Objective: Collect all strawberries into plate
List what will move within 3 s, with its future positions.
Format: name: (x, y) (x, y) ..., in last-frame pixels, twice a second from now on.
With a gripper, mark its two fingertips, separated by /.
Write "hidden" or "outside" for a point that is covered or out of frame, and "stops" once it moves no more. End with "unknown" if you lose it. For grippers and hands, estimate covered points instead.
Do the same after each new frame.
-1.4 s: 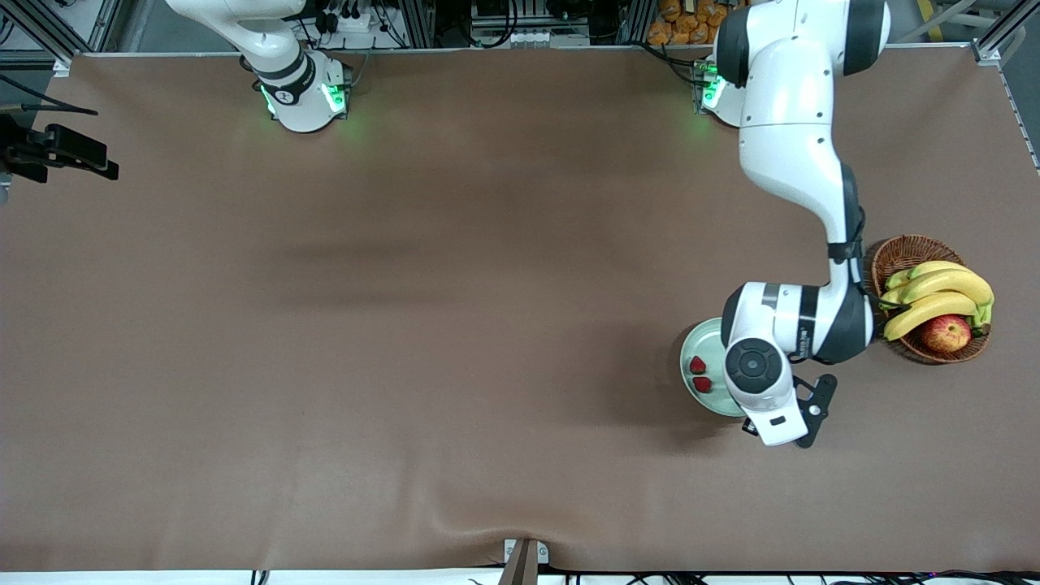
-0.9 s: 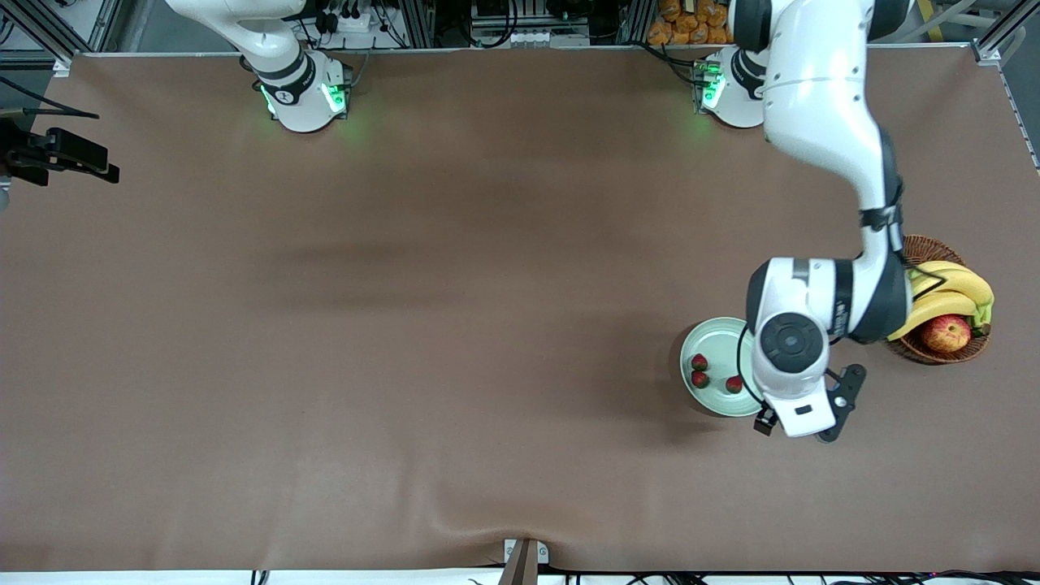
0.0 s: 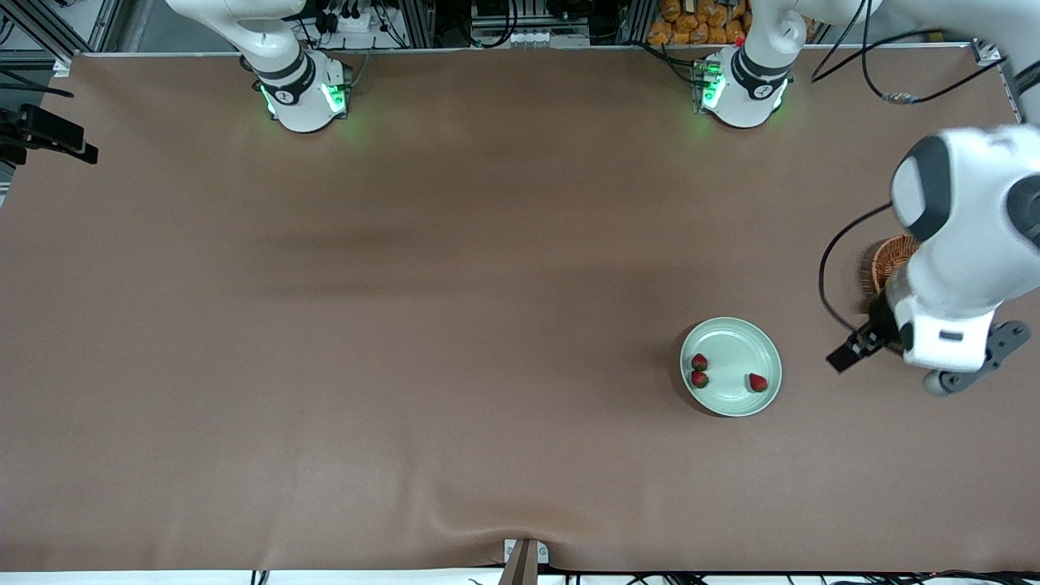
robot's left gripper: (836, 365)/(879, 331) (819, 298)/(873, 278) (804, 256)/(866, 250) (816, 214)/(883, 222) (819, 201)/(888, 209) stops

